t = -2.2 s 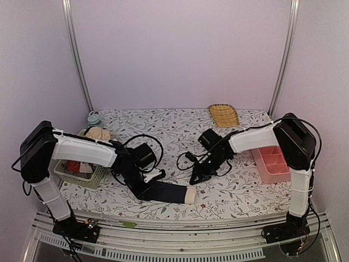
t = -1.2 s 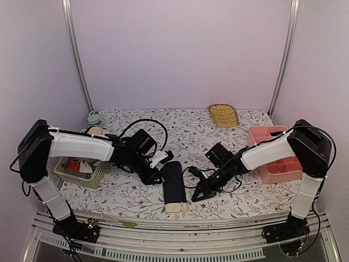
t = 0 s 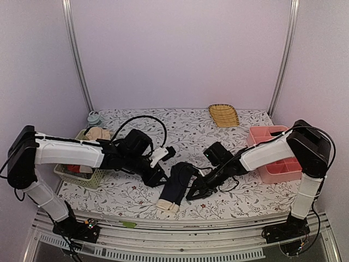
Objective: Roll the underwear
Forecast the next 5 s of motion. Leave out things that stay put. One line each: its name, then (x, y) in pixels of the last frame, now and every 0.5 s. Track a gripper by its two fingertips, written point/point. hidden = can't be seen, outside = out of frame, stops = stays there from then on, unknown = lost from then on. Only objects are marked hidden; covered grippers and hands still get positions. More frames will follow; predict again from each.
robot's left gripper: (163, 173)/(169, 182) (142, 155)/(155, 172) (149, 167)/(158, 189) (159, 194)/(159, 214) (168, 198)/(166, 212) (174, 200)/(173, 211) (174, 207)/(174, 209) (175, 203)/(174, 205) (176, 205)/(175, 207) (176, 205)/(175, 206) (175, 201)/(173, 207)
robot's right gripper: (187, 198)/(189, 198) (164, 184)/(168, 185) (177, 203)/(179, 203) (180, 203)/(181, 203) (180, 203)/(181, 204) (179, 203)/(180, 203) (183, 197)/(186, 196) (198, 193)/(202, 184) (186, 213)/(188, 198) (183, 214)/(183, 204) (182, 208)/(182, 207)

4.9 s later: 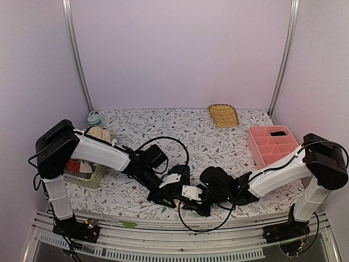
dark navy underwear with cream waistband: (179, 187) (176, 190) (175, 191) (175, 191) (175, 192) (176, 191) (176, 191) (176, 191) (176, 191) (175, 192) (173, 193)
robot's left gripper: (175, 202)/(174, 206) (159, 176)/(160, 193) (162, 192)/(162, 208) (170, 204)/(169, 210) (173, 208)/(172, 211) (175, 202)/(175, 204) (173, 202)/(173, 203) (173, 203)/(173, 204) (173, 203)/(173, 204) (164, 192)/(164, 201) (130, 136)/(143, 154)
robot's right gripper: (183, 208)/(183, 206) (177, 208)/(178, 207) (176, 207)/(176, 207) (176, 206)/(176, 206) (187, 185)/(193, 182) (192, 202)/(196, 190) (181, 216)/(184, 201) (178, 209)/(181, 196) (175, 211)/(177, 201) (174, 208)/(175, 206) (173, 207)/(174, 206)

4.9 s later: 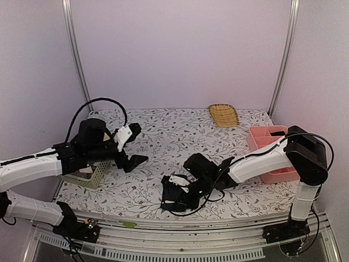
robot's left gripper: (135, 139)/(147, 158) (128, 152)/(140, 173) (151, 194)/(150, 212) (166, 197)/(165, 211) (170, 200)/(170, 205) (171, 202)/(171, 205) (171, 199)/(171, 202) (171, 197)/(171, 198) (171, 198)/(171, 199) (170, 198)/(170, 199) (164, 191)/(164, 197)
robot's right gripper: (174, 207)/(174, 206) (173, 206)/(174, 206) (173, 204)/(173, 205) (173, 204)/(174, 205) (174, 203)/(174, 203) (179, 184)/(187, 185) (210, 148)/(226, 142) (218, 151)/(233, 144) (183, 202)/(189, 185) (173, 202)/(174, 195) (172, 201)/(172, 198)

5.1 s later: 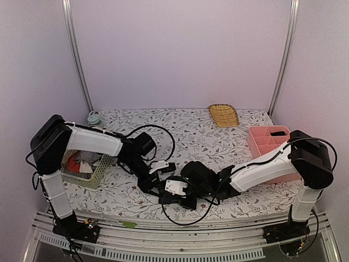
robot's left gripper: (160, 187)/(161, 195) (134, 138)/(143, 159) (140, 163)/(147, 187) (159, 194)/(160, 209) (169, 189)/(169, 205) (169, 192)/(169, 204) (170, 196)/(170, 196) (169, 197)/(169, 197) (173, 192)/(173, 193) stops
robot's right gripper: (172, 201)/(173, 198) (174, 201)/(174, 199) (172, 196)/(173, 196) (172, 196)/(172, 196) (172, 195)/(173, 196) (172, 195)/(173, 196) (174, 189)/(177, 190) (192, 179)/(197, 177) (187, 190)/(192, 182) (181, 188)/(185, 182) (184, 190)/(185, 189)

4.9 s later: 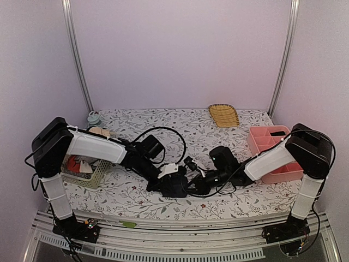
dark navy underwear with cream waistband: (174, 184) (173, 185) (171, 186) (171, 187) (172, 189) (172, 190) (173, 191) (173, 191) (173, 191) (172, 191) (170, 191)
robot's left gripper: (172, 192)/(172, 193) (172, 190)/(172, 195) (164, 175)/(166, 193) (169, 185)/(170, 197) (171, 193)/(171, 195) (172, 192)/(172, 194) (173, 194)/(173, 195) (173, 194)/(173, 195) (173, 193)/(172, 194) (172, 193)/(172, 194) (160, 178)/(161, 186)
robot's right gripper: (184, 190)/(185, 188) (183, 190)/(183, 190) (180, 189)/(180, 189) (180, 191)/(181, 191) (191, 188)/(195, 190) (202, 176)/(207, 171) (190, 200)/(193, 189) (177, 201)/(180, 189) (176, 198)/(178, 187) (180, 199)/(183, 190) (179, 196)/(179, 194)

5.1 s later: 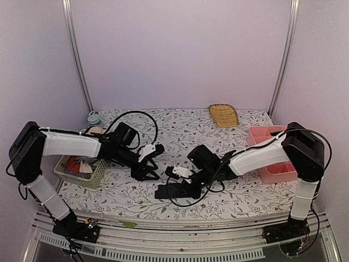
dark navy underwear with cream waistband: (170, 191) (165, 191) (165, 192) (166, 194) (169, 194) (170, 194) (171, 193) (171, 193) (171, 192) (174, 190) (182, 187)
robot's left gripper: (157, 169)/(159, 179) (155, 174)/(156, 187) (161, 186)/(161, 199) (164, 192)/(164, 196) (167, 194)/(166, 197) (168, 191)/(168, 194) (168, 193)/(167, 195) (169, 192)/(169, 193) (170, 191)/(169, 192) (166, 184)/(165, 193) (143, 136)/(154, 152)
robot's right gripper: (177, 195)/(178, 194) (174, 195)/(175, 195) (174, 197)/(175, 197) (175, 197)/(176, 197) (193, 183)/(200, 178) (183, 205)/(190, 190) (177, 201)/(182, 183) (175, 202)/(177, 187) (170, 200)/(172, 186) (171, 195)/(172, 192) (191, 174)/(194, 172)

